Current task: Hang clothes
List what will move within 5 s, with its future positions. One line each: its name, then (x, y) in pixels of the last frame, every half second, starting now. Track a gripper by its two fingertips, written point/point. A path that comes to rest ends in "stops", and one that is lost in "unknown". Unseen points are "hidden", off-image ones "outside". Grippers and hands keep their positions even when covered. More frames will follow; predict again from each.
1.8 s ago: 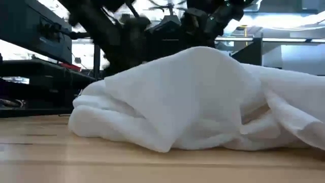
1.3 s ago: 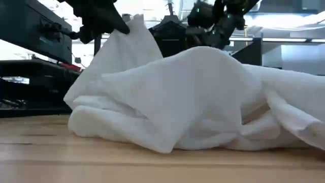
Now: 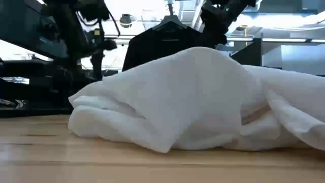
dark grey hanger: hidden hidden (119, 118) (119, 118) (119, 118) (114, 118) (101, 118) (88, 118) (76, 117) (63, 117) (63, 117)
robot's left gripper: (92, 86)/(102, 82) (85, 113)/(95, 112) (79, 117)/(89, 117) (79, 117)/(89, 117) (81, 117)/(90, 117) (82, 116)/(91, 117) (83, 116)/(91, 117) (81, 117)/(88, 117) (81, 116)/(84, 116) (95, 97)/(95, 97) (109, 68)/(109, 68)

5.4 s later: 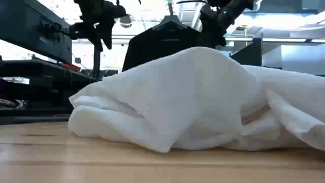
dark grey hanger: (63, 117) (63, 117) (63, 117) (69, 117) (72, 117) (71, 104) (80, 74) (103, 47) (129, 23) (156, 6) (165, 1)
robot's left gripper: (105, 51)/(111, 49) (92, 79)/(100, 78) (77, 104)/(84, 104) (69, 122)/(76, 121) (73, 125)/(75, 125) (87, 105)/(89, 105) (85, 73)/(87, 74) (107, 36)/(108, 37) (120, 8)/(121, 9) outside outside
robot's right gripper: (194, 50)/(197, 55) (195, 51)/(197, 55) (195, 52)/(198, 56) (196, 52)/(198, 56) (196, 52)/(199, 56) (194, 50)/(196, 55) (190, 47)/(193, 51) (188, 28)/(190, 35) (195, 18)/(195, 28) (192, 13)/(189, 22) outside/(186, 7)

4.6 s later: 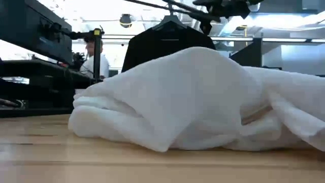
white shirt: (200, 104) (200, 104) (200, 104) (200, 104) (200, 104) (200, 103) (199, 103) (197, 102) (192, 101) (178, 97) (157, 89)
dark grey hanger: (161, 3) (166, 0) (177, 6) (201, 11) (211, 6) (214, 5) (218, 4) (218, 6) (206, 21) (190, 33) (168, 39)
robot's left gripper: outside outside outside (124, 50)/(127, 47) (139, 109)/(142, 108) (137, 116)/(138, 113) (142, 79)/(143, 79) (147, 54)/(147, 54) (151, 51)/(151, 51) (155, 43)/(155, 43) (154, 20)/(154, 20)
robot's right gripper: (191, 9)/(188, 20) outside/(186, 6) (197, 5)/(197, 7) (238, 1)/(238, 3) outside outside outside outside (247, 5)/(247, 7) (220, 18)/(220, 20) (187, 38)/(187, 40)

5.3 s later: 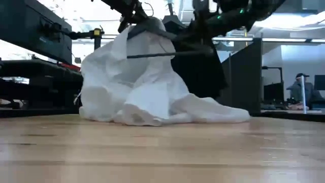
white shirt: (145, 84) (139, 90) (132, 95) (129, 97) (129, 97) (130, 96) (131, 96) (129, 96) (128, 96) (126, 88) (116, 81)
dark grey hanger: (155, 43) (150, 46) (146, 45) (145, 47) (144, 47) (144, 47) (145, 47) (144, 45) (143, 43) (137, 38) (131, 30)
robot's left gripper: (153, 23)/(153, 23) (146, 32)/(148, 30) (134, 38)/(136, 36) (112, 34)/(114, 32) (83, 49)/(82, 47) (105, 57)/(104, 55) (99, 55)/(99, 53) (94, 48)/(95, 47) (93, 55)/(92, 53) (118, 42)/(118, 37) (138, 25)/(138, 18)
robot's right gripper: (171, 47)/(171, 48) (165, 46)/(165, 48) (165, 45)/(166, 46) (166, 46)/(166, 48) (166, 46)/(166, 47) (166, 46)/(166, 48) (165, 45)/(166, 47) (165, 45)/(165, 46) (165, 44)/(165, 45) (164, 40)/(165, 41) (164, 38)/(164, 39)

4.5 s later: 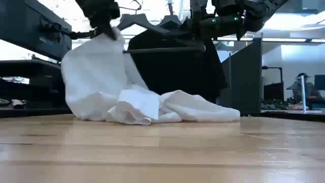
white shirt: (126, 88) (116, 81) (106, 73) (102, 65) (102, 64) (105, 64) (108, 65) (108, 65) (106, 65) (106, 64) (111, 63)
dark grey hanger: (137, 38) (131, 30) (126, 23) (126, 6) (127, 1) (129, 1) (131, 2) (130, 3) (127, 5) (121, 12) (122, 17)
robot's left gripper: (118, 42)/(118, 37) (138, 25)/(138, 18) (137, 12)/(137, 11) outside outside outside outside outside outside outside (131, 10)/(132, 9)
robot's right gripper: (164, 40)/(165, 41) (164, 38)/(164, 39) (168, 38)/(170, 43) (194, 44)/(197, 50) (162, 54)/(165, 64) (167, 54)/(171, 63) (167, 49)/(171, 60) (160, 62)/(166, 70) (156, 65)/(158, 68) (181, 63)/(181, 63) (186, 49)/(186, 49)

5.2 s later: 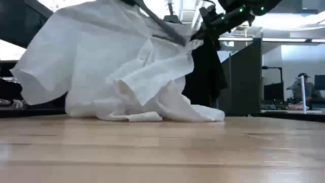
white shirt: (113, 62) (115, 61) (125, 61) (134, 60) (135, 60) (139, 59) (142, 56) (143, 56) (142, 58) (142, 58) (147, 57)
dark grey hanger: (123, 18) (123, 15) (128, 10) (139, 1) (141, 1) (143, 1) (146, 0) (147, 0) (146, 0) (147, 0) (152, 1)
robot's left gripper: (135, 4)/(135, 3) (134, 3)/(134, 2) outside outside outside outside outside outside outside outside outside
robot's right gripper: (188, 47)/(188, 47) (190, 31)/(190, 31) (185, 6)/(185, 6) outside/(177, 2) outside outside outside outside (182, 0)/(182, 2) (180, 0)/(180, 2) outside

